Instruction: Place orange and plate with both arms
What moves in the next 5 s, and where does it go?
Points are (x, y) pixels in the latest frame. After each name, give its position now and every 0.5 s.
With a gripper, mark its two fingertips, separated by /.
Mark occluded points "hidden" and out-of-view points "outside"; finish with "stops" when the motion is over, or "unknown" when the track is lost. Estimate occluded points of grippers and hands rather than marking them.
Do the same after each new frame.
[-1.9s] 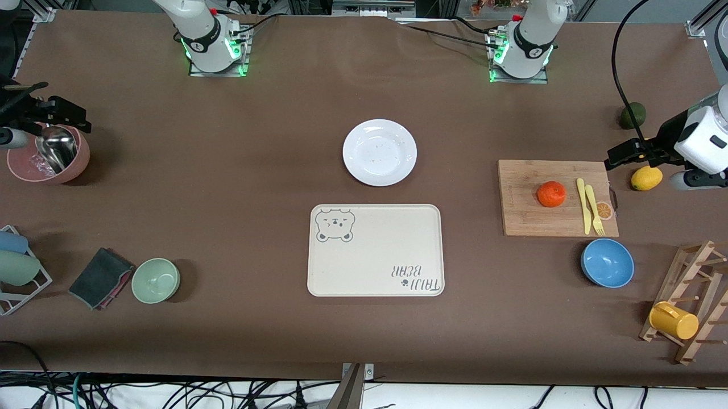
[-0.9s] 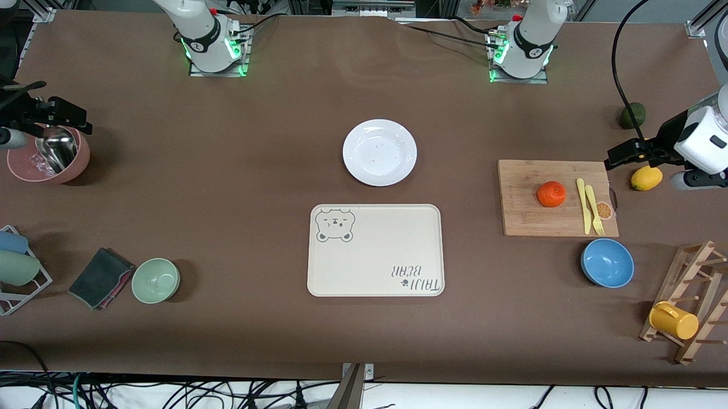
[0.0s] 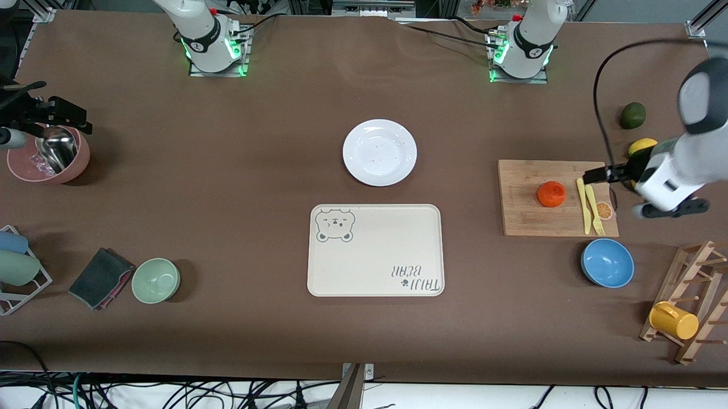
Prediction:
orange: (552, 194) (552, 194) (552, 194) (552, 194) (552, 194) (552, 194) (508, 198) (433, 172) hidden hidden hidden
robot's left gripper: (587, 179)/(623, 175) (555, 202)/(586, 198) (543, 198)/(572, 193) (539, 193)/(567, 188) (537, 193)/(563, 188) (539, 194)/(560, 190) (495, 198)/(517, 191) (417, 172)/(438, 163) (371, 144)/(392, 137) (364, 148)/(384, 141) (365, 152)/(391, 142)

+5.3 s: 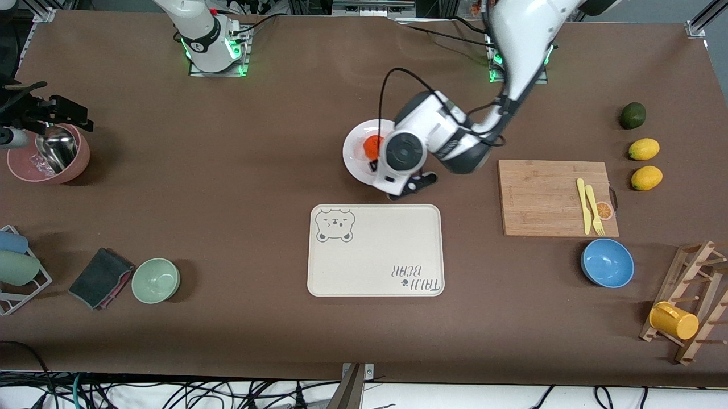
orange: (375, 148) (375, 148) (375, 148) (375, 148) (375, 148) (375, 148) (375, 148) (375, 148) (375, 148) (374, 151) (370, 165)
white plate: (380, 152) (380, 152) (380, 152) (380, 152) (380, 152) (380, 152) (380, 152) (380, 152) (380, 153) (379, 156) (374, 169)
robot's left gripper: (383, 164)/(412, 151) (479, 211)/(510, 195) (541, 220)/(572, 209) (592, 202)/(630, 198) (610, 170)/(653, 170) stops
robot's right gripper: (46, 130)/(90, 127) (46, 130)/(89, 127) (48, 131)/(92, 127) (146, 143)/(176, 134) (236, 169)/(255, 165) (288, 172)/(304, 167) (309, 174)/(322, 168) (330, 171)/(345, 164) (348, 165)/(360, 158) (352, 158)/(354, 157) (348, 167)/(348, 167)

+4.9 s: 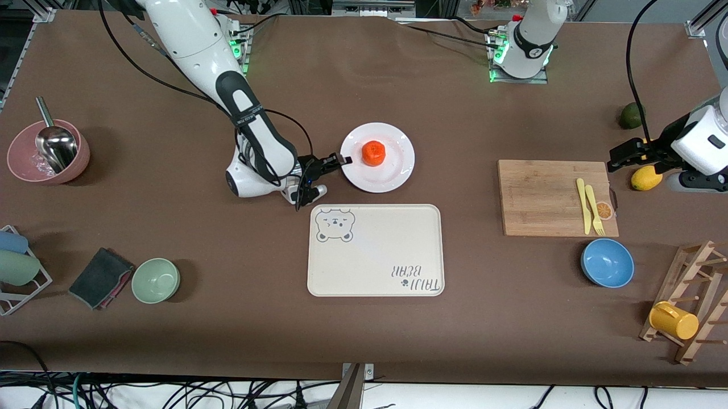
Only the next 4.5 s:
orange: (373, 153) (361, 199) (367, 246) (373, 254) stops
white plate: (378, 158) (364, 203) (369, 252) (374, 260) stops
robot's right gripper: (350, 161)/(351, 160) (335, 201)/(336, 201) (340, 245)/(341, 245) (348, 249)/(350, 249) (334, 254)/(349, 246) (286, 247)/(314, 234) (198, 231)/(232, 220) (100, 193)/(148, 189) (59, 156)/(106, 154) (56, 135)/(100, 135)

